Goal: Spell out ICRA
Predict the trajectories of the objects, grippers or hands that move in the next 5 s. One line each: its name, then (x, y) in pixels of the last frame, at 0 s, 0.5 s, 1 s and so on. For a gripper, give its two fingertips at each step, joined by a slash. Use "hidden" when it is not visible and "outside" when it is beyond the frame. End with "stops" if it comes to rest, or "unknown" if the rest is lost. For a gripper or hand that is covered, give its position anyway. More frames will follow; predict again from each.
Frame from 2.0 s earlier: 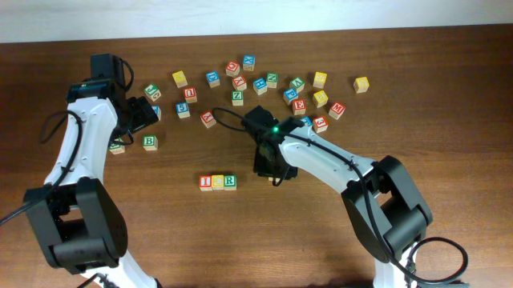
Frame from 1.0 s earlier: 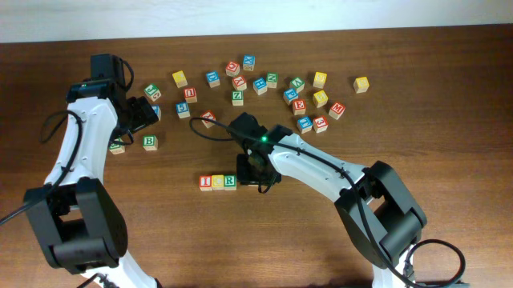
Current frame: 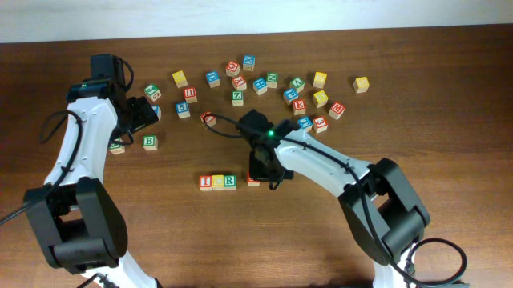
red letter A block: (253, 178) (252, 178) (249, 179) (247, 180) (245, 180) (242, 181) stops
robot's right gripper: (266, 176)/(269, 176) (262, 176)/(266, 176) (256, 182)/(260, 182) (258, 178)/(261, 178) (252, 178)/(256, 178) (249, 181)/(253, 181) (253, 182)/(258, 182) (305, 147)/(311, 147) (304, 142)/(340, 145) stops

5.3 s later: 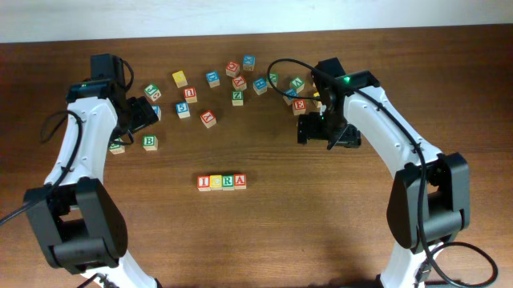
robot's left gripper: (112, 140)/(147, 121) (112, 140)/(147, 121) (112, 140)/(147, 121) (112, 140)/(147, 121) (113, 140)/(147, 121) (113, 140)/(147, 121) (113, 140)/(147, 121) (113, 140)/(147, 121) (113, 131)/(149, 113) (84, 120)/(130, 98) (88, 152)/(129, 135)
robot's right gripper: (304, 142)/(340, 145) (304, 142)/(340, 145) (303, 141)/(340, 144) (363, 121)/(415, 122) (396, 162)/(448, 154) (386, 161)/(433, 157) (364, 171)/(405, 173) stops

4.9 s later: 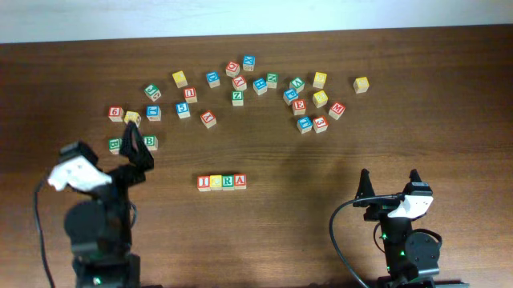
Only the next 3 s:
robot's left gripper: (85, 143)/(126, 125) (98, 174)/(137, 160) (106, 185)/(144, 171) (110, 191)/(151, 178) stops

